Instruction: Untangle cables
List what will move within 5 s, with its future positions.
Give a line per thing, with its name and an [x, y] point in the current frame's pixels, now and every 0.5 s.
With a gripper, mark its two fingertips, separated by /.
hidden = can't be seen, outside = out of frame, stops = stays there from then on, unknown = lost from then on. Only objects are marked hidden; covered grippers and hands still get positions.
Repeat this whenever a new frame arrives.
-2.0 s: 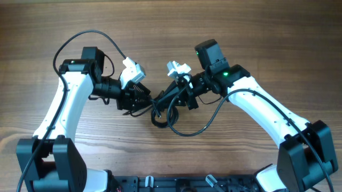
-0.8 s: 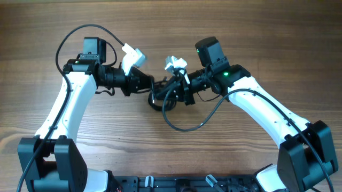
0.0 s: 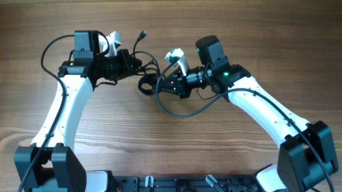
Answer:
long black cable: [147, 76] [142, 85] [140, 85] [140, 85] [140, 85] [140, 85] [139, 86] [138, 88] [135, 91] [138, 90] [147, 89]
black USB cable: [148, 80] [144, 89] [143, 87] [143, 87] [143, 87] [143, 87] [142, 87] [140, 89] [137, 91] [141, 91] [150, 92]
robot's left gripper: [140, 62]/[140, 62] [134, 66]/[139, 64] [125, 68]/[135, 64] [117, 69]/[128, 64] [112, 69]/[123, 64] stops
robot's right gripper: [158, 88]/[158, 88] [161, 76]/[161, 76] [161, 75]/[162, 74] [161, 86]/[166, 85] [153, 93]/[159, 93] [149, 93]/[155, 92] [150, 91]/[156, 91] [147, 93]/[153, 93] [146, 94]/[150, 93] [148, 85]/[148, 85] [148, 69]/[148, 69]

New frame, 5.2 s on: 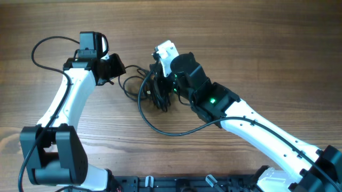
long black cable: [150, 88] [147, 90] [140, 92] [144, 89] [150, 89] stops
black USB cable: [153, 92] [150, 94] [142, 95] [147, 93] [152, 94] stops
robot's left gripper: [113, 71]/[124, 67] [113, 71]/[124, 67] [113, 71]/[124, 67] [114, 73]/[125, 69] [135, 89]/[150, 83] [139, 99]/[154, 94] [142, 100]/[149, 98] [144, 98]/[145, 98] stops
robot's right gripper: [151, 68]/[152, 67] [162, 90]/[167, 89] [133, 106]/[137, 106] [137, 91]/[145, 91] [161, 89]/[172, 90] [168, 88]/[179, 90] [161, 91]/[171, 94] [157, 94]/[166, 97] [159, 91]/[165, 93] [160, 90]/[164, 91] [159, 94]/[159, 95]

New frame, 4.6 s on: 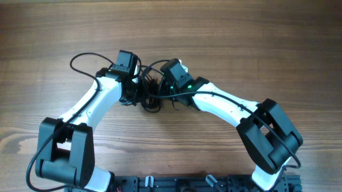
long black cable: [150, 91] [150, 92] [155, 84] [163, 79] [176, 78] [184, 78] [184, 72] [182, 72] stops
black USB cable: [150, 95] [150, 95] [150, 94] [149, 92] [149, 89] [149, 83] [151, 76] stops
robot's left gripper: [144, 98]/[145, 97] [144, 98]/[145, 98] [142, 97]/[143, 96] [139, 96]/[140, 95] [139, 93]/[140, 92] [141, 81]/[142, 80] [142, 77]/[143, 77] [141, 78]/[143, 77] [137, 77]/[138, 77] [137, 77]/[138, 77] [128, 79]/[143, 76]
robot's right gripper: [160, 90]/[164, 91] [159, 94]/[159, 94] [173, 75]/[174, 75] [220, 65]/[220, 65] [253, 70]/[254, 70] [271, 71]/[282, 77] [227, 66]/[246, 74] [203, 72]/[219, 78] [167, 74]/[179, 79] [170, 74]/[172, 75] [178, 74]/[178, 74]

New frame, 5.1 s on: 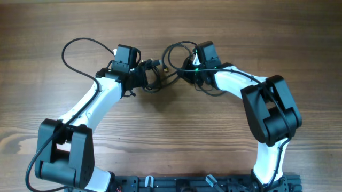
long black cable: [181, 74] [181, 73] [181, 73] [181, 73] [181, 73] [180, 71] [177, 67] [175, 63] [176, 62] [183, 65] [192, 71]
black USB cable: [151, 76] [154, 74] [156, 74] [155, 75] [154, 75] [148, 74] [133, 74] [119, 75] [110, 76] [119, 79] [137, 84]
robot's left gripper: [127, 79]/[143, 76] [137, 56]/[143, 56] [152, 57]/[162, 57] [143, 64]/[153, 65] [138, 64]/[147, 64] [142, 61]/[143, 61] [105, 67]/[106, 66] [69, 70]/[69, 70] [69, 74]/[69, 74] [66, 79]/[66, 77] [81, 81]/[88, 65]
robot's right gripper: [179, 74]/[179, 74] [179, 74]/[179, 74] [179, 74]/[179, 74] [179, 74]/[179, 74] [179, 74]/[179, 74] [179, 74]/[179, 74] [185, 76]/[185, 76] [221, 68]/[222, 68] [232, 68]/[232, 69] [236, 69]/[236, 70] [241, 62]/[252, 73]

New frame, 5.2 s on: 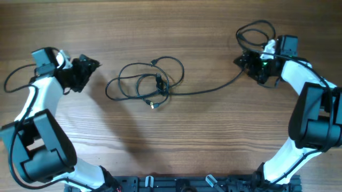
long black cable: [196, 73] [196, 74] [194, 75] [193, 75] [193, 75] [193, 75] [193, 75] [191, 74] [187, 67] [184, 70] [184, 70]
black USB cable: [144, 86] [144, 86] [143, 86] [142, 86] [142, 86] [142, 86] [142, 86] [137, 83] [135, 77] [137, 82] [137, 84]
robot's left gripper: [90, 77]/[100, 63] [90, 73]/[104, 57] [119, 75]/[136, 65] [123, 68]/[144, 59] [127, 70]/[140, 64] [126, 67]/[126, 67] [119, 68]/[121, 67] [119, 68]/[121, 67] [121, 67]/[123, 66] [121, 67]/[123, 66] [125, 65]/[131, 61]
robot's right gripper: [232, 62]/[246, 73] [206, 69]/[222, 76] [210, 87]/[211, 88] [201, 81]/[211, 87] [189, 89]/[205, 93] [169, 86]/[171, 87] [163, 86]/[172, 88] [156, 82]/[156, 82] [142, 70]/[142, 70] [146, 68]/[146, 68] [147, 72]/[147, 72]

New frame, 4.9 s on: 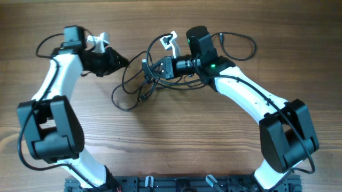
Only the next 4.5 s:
long black cable: [184, 70] [184, 70] [186, 71] [182, 68] [182, 65] [184, 63] [185, 62] [185, 61] [186, 59] [186, 57]
robot's left gripper: [126, 64]/[129, 62] [139, 61]/[144, 60] [155, 64]/[155, 64] [141, 60]/[141, 60] [131, 60]/[131, 60] [131, 61]/[131, 61] [132, 61]/[132, 61] stops
robot's right gripper: [147, 72]/[148, 72] [150, 70]/[150, 70] [149, 71]/[149, 71] [153, 72]/[153, 72] [163, 76]/[163, 76] [173, 78]/[173, 78] [178, 77]/[178, 77] [180, 84]/[180, 84] [180, 82]/[180, 82] [192, 76]/[193, 76]

